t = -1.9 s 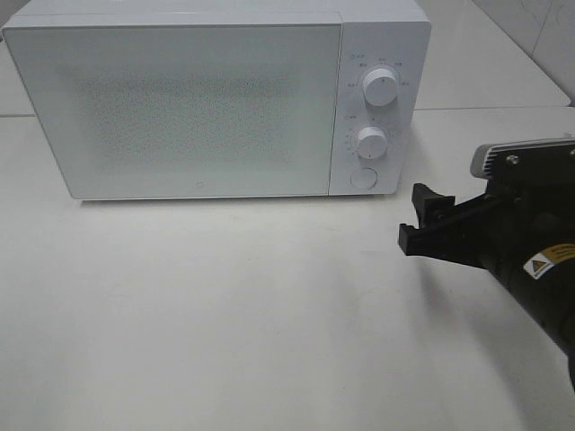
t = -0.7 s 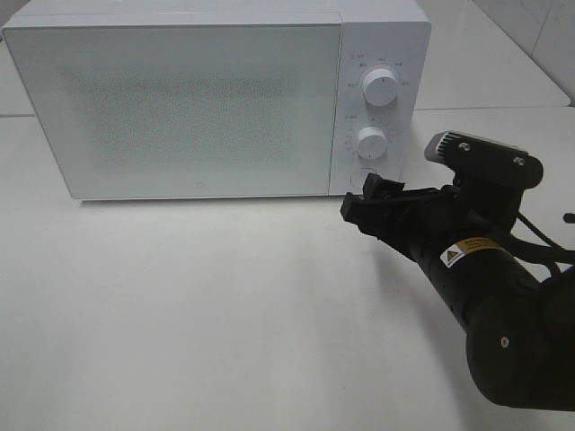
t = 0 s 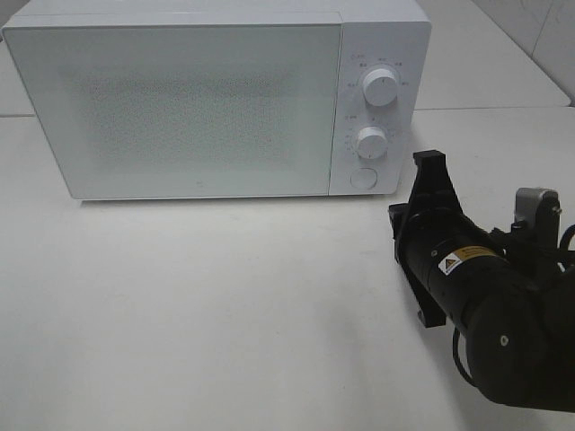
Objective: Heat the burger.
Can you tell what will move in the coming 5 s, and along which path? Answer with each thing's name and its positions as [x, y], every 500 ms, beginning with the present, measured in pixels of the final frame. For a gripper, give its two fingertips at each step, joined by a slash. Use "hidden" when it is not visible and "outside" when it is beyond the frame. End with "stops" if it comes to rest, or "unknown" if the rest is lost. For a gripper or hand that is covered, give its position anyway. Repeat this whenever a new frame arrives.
white microwave door: [182, 112] [182, 112] [182, 112] [182, 112] [182, 112] [182, 112] [182, 112] [182, 114] [161, 148] [129, 186] [106, 202]
right gripper: [419, 203]/[420, 209] [403, 197]/[404, 203] [388, 191]/[389, 196] [375, 184]/[375, 189] [369, 178]/[369, 183] [368, 176]/[368, 181] [366, 175]/[366, 181] [363, 174]/[363, 180] [362, 174]/[362, 179] [363, 173]/[363, 178] [366, 170]/[366, 175]

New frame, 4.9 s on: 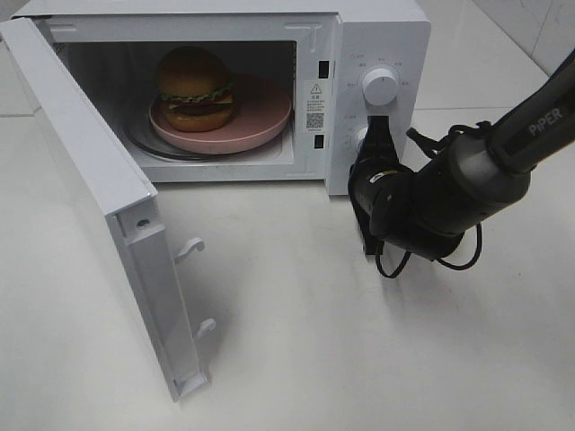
right gripper: [365, 171]/[365, 176] [371, 166]/[372, 171] [378, 182]/[381, 188] [358, 191]/[355, 213] [353, 246]/[369, 268] [404, 279]/[394, 277] [442, 284]/[404, 272] [448, 284]/[404, 275] [426, 271]/[387, 268] [393, 227]/[359, 229] [341, 192]/[313, 197]

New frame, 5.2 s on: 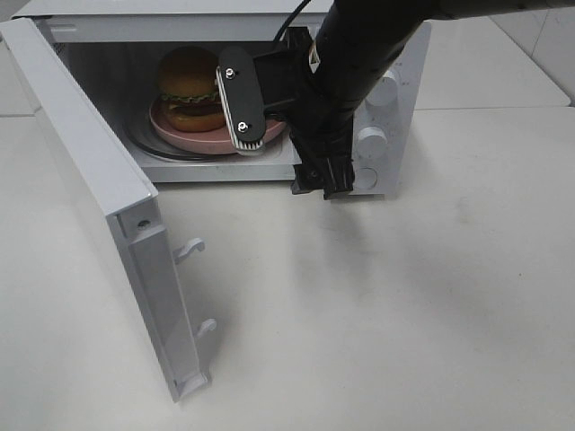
pink plate: [220, 115] [220, 115] [220, 115] [220, 115] [220, 115] [220, 116] [219, 117] [218, 119] [215, 125] [208, 124] [212, 132]
burger with lettuce and cheese: [195, 90] [195, 90] [195, 90] [195, 90] [195, 90] [194, 91] [192, 94] [190, 97] [185, 102] [179, 99] [183, 102]
right gripper: [322, 184]/[295, 189] [287, 174]/[265, 180] [253, 164]/[235, 171] [237, 156]/[219, 169] [235, 150]/[221, 172] [234, 147]/[224, 168] [233, 145]/[226, 162] [232, 145]/[229, 159] [234, 152]/[231, 164] [236, 153]/[233, 165] [247, 164]/[245, 177]

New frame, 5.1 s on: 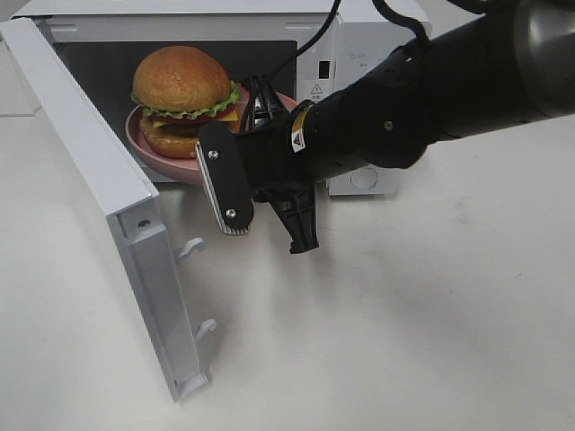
pink plate: [214, 135] [254, 158] [289, 179] [333, 192] [392, 214] [491, 215] [567, 208] [573, 214] hidden hidden hidden
burger with lettuce and cheese: [185, 103] [219, 126] [251, 143] [293, 152] [347, 171] [445, 167] [541, 157] [573, 162] hidden hidden hidden
right gripper: [251, 168]/[249, 181] [293, 195]/[292, 209] [329, 223]/[329, 238] [363, 246]/[369, 267] [421, 274]/[430, 300] [513, 273]/[517, 298] [573, 259]/[573, 283] outside outside [573, 301]/[573, 319] [573, 310]/[573, 326]

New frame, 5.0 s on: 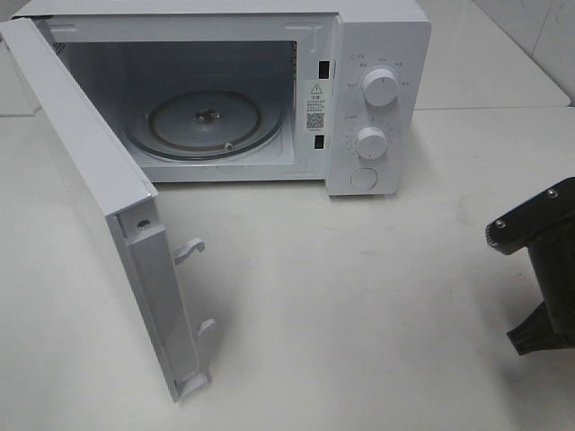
right gripper: [573, 310]/[573, 326] [573, 316]/[573, 331] [563, 316]/[561, 331] [561, 311]/[551, 330] [570, 298]/[536, 328] [573, 281]/[534, 324] [573, 269]/[553, 319] outside outside outside outside

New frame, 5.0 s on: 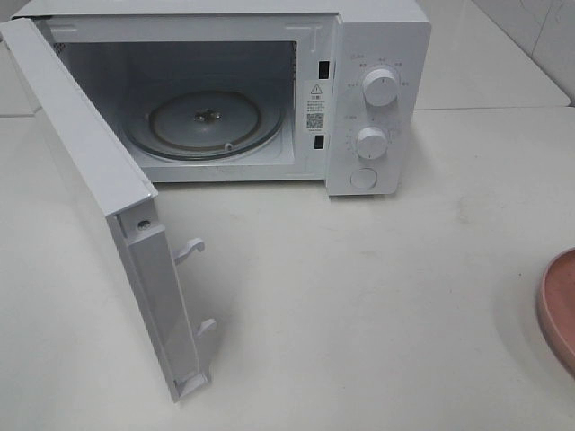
white microwave door: [106, 202] [106, 202] [106, 202] [106, 202] [106, 202] [106, 202] [106, 202] [106, 202] [120, 190] [177, 140] [180, 123]
left gripper: outside outside outside outside outside outside outside outside [38, 135]/[46, 144] [110, 107]/[117, 115] [181, 92]/[189, 99]

